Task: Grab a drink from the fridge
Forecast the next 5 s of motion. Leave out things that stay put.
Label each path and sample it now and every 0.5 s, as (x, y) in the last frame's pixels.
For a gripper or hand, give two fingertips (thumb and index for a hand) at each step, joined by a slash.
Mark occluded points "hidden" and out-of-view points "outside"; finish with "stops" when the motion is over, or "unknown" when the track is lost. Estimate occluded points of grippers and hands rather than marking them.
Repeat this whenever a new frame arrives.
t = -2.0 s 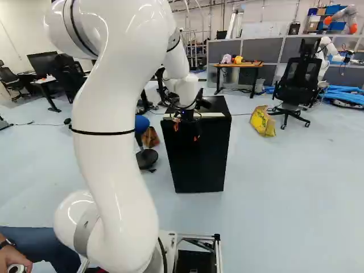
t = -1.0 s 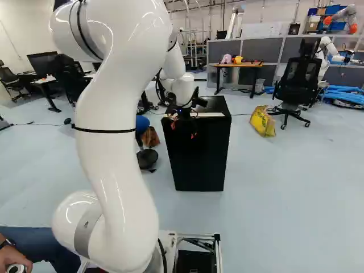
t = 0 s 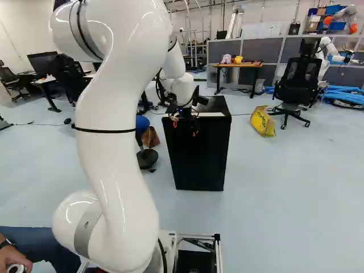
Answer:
robot gripper: (176, 127)/(194, 136) (175, 128)/(193, 138) (173, 132)/(192, 142) (176, 126)/(195, 134) (179, 120)/(198, 126) (181, 105)/(201, 109) (181, 99)/(201, 102) (181, 96)/(201, 99) stops

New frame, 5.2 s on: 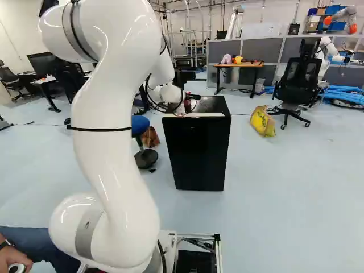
robot gripper: (181, 96)/(201, 98) (182, 98)/(201, 100) (182, 98)/(201, 100) (183, 97)/(201, 98) (183, 95)/(201, 97) (183, 95)/(198, 97) (184, 96)/(194, 97) (184, 92)/(193, 94) (184, 89)/(193, 90) stops
human hand: (3, 272)/(29, 271) (3, 272)/(29, 271) (4, 272)/(29, 271) (4, 272)/(29, 271) (4, 272)/(29, 271) (3, 272)/(29, 271) (3, 272)/(29, 271) (3, 272)/(28, 271) (4, 272)/(29, 271) (9, 272)/(31, 272) (12, 272)/(34, 272)

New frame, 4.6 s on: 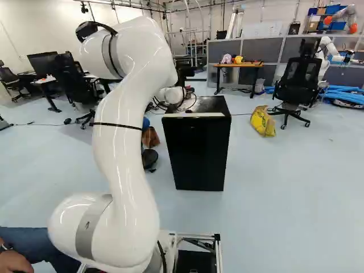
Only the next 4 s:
red drink can: (187, 92) (184, 92) (181, 94) (178, 98) (172, 106) (169, 114) (167, 123) (164, 130) (163, 133)
robot gripper: (183, 89)/(192, 90) (181, 89)/(191, 90) (178, 92)/(188, 93) (174, 96)/(185, 97) (168, 104)/(180, 106) (165, 112)/(177, 114) (162, 120)/(174, 122) (159, 127)/(172, 130) (158, 130)/(171, 132)
human hand: (10, 272)/(32, 272) (13, 272)/(34, 272) (11, 272)/(32, 272) (10, 272)/(30, 272) (9, 272)/(30, 272) (9, 272)/(30, 272) (8, 272)/(29, 272) (7, 272)/(27, 272) (1, 272)/(20, 272)

